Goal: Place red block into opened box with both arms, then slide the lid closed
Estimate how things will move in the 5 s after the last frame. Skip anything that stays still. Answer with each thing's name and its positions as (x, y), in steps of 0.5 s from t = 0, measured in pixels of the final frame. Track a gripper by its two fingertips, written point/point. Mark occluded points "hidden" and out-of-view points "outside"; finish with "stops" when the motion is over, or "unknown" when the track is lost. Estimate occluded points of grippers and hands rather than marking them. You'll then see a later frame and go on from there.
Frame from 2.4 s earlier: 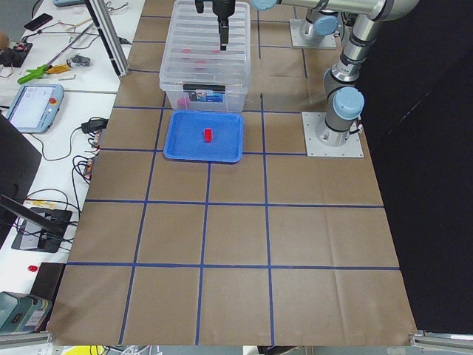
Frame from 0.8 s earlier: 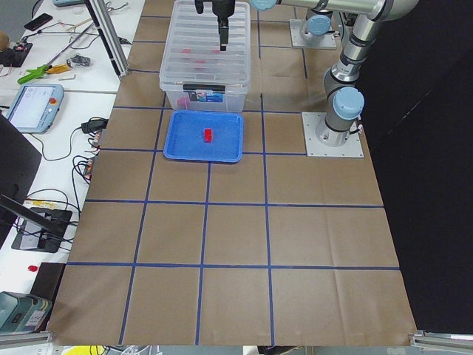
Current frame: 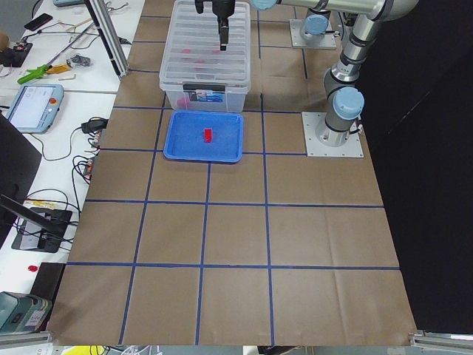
clear ribbed plastic lid: (208, 41) (208, 41) (208, 41) (208, 39) (209, 33) (209, 27) (211, 20) (211, 15) stops
robot's left gripper: (223, 51)/(221, 36) (223, 51)/(221, 36) (223, 51)/(221, 36) (223, 51)/(221, 36) (223, 51)/(221, 36) (223, 51)/(221, 36) (222, 50)/(221, 35) (217, 55)/(223, 40) (211, 76)/(225, 63) (205, 99)/(226, 92) (198, 114)/(218, 112)
robot's right gripper: outside (226, 4)/outside (224, 7)/outside (222, 7)/outside (223, 4)/outside outside outside outside outside outside outside

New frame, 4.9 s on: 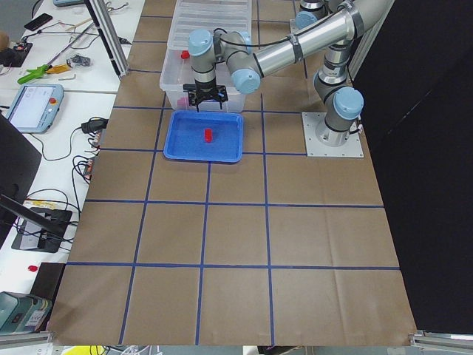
red block: (208, 135) (208, 135) (208, 135) (207, 135) (204, 132) (205, 104) (206, 83) (204, 81) hidden hidden hidden
robot's left gripper: (199, 110)/(220, 107) (193, 125)/(213, 124) (193, 133)/(212, 132) (200, 136)/(213, 135) (201, 133)/(208, 132) (203, 111)/(211, 111) (203, 79)/(210, 79) (201, 77)/(208, 77) (204, 91)/(210, 90) (201, 91)/(215, 90) (201, 71)/(219, 69)

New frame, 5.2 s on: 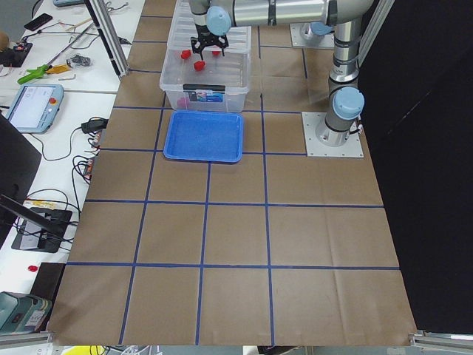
clear ribbed plastic lid: (211, 12) (211, 12) (211, 12) (211, 12) (211, 13) (211, 14) (210, 18) (210, 23) (209, 28) (209, 32) (208, 36)
robot's left gripper: (205, 59)/(224, 56) (210, 47)/(230, 39) (209, 44)/(221, 32) (211, 45)/(214, 30) (220, 51)/(220, 35) (224, 56)/(224, 41) stops
robot's right gripper: outside outside outside outside outside outside outside outside outside (225, 1)/outside (227, 3)/outside

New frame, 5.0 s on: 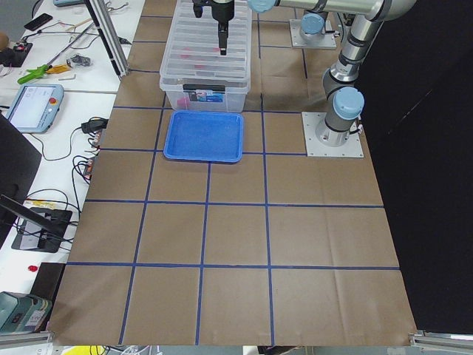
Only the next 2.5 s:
robot's right gripper: (227, 4)/outside (226, 5)/outside outside outside outside outside

